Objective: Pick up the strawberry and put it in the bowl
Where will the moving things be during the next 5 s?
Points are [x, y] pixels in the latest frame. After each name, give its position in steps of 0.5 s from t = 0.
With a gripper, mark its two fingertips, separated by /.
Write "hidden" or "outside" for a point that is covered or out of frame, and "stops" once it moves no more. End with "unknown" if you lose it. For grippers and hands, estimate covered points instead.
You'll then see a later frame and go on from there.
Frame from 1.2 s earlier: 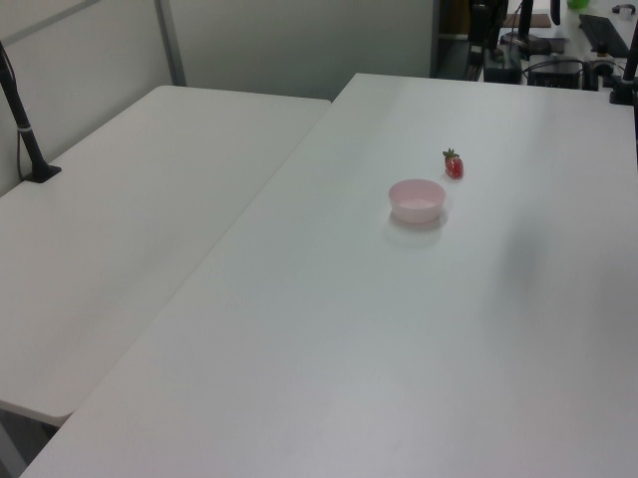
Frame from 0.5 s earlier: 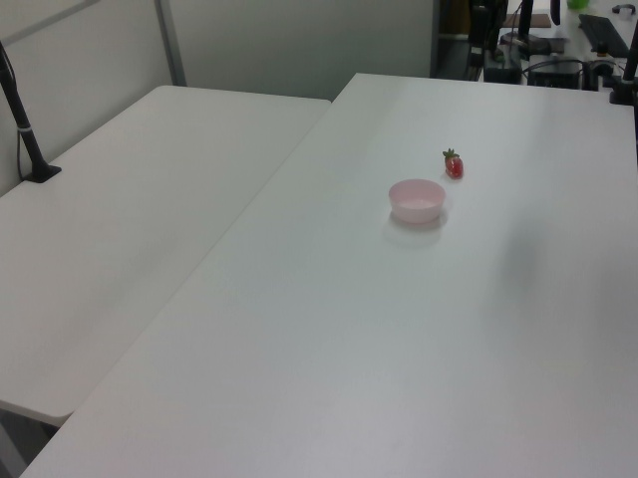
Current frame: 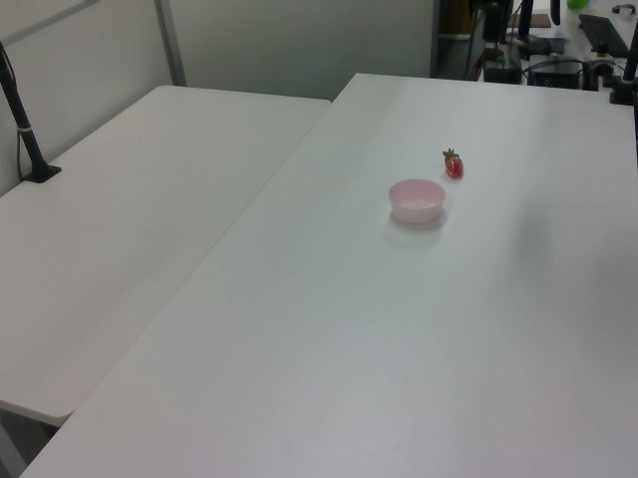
red strawberry: [454, 165] [454, 165] [454, 165] [454, 165] [454, 165] [452, 163] [439, 155] [418, 167] [410, 191] [408, 199] [407, 199]
gripper: [500, 42]/[490, 60] [509, 67]/[489, 84] [488, 119]/[453, 125] [475, 156]/[439, 162] [470, 169]/[441, 175] [461, 171]/[447, 174] [446, 163]/[431, 165] [420, 174]/[406, 177] [422, 193]/[406, 198] [439, 161]/[404, 173] [483, 82]/[444, 94]

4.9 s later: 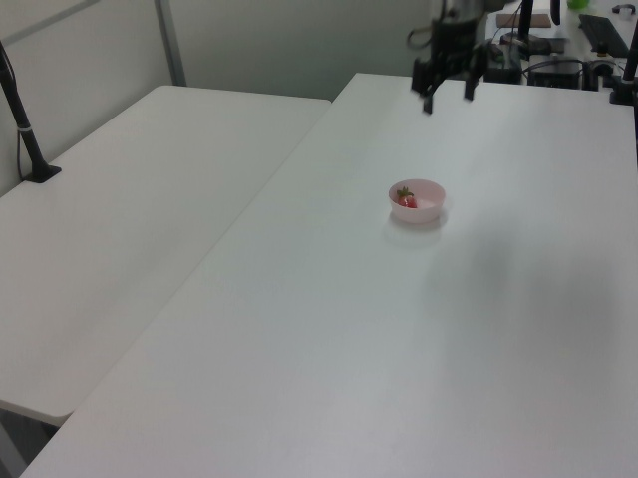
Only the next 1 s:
gripper: [469, 99]/[432, 111] [511, 59]/[473, 72] [496, 52]/[476, 70]

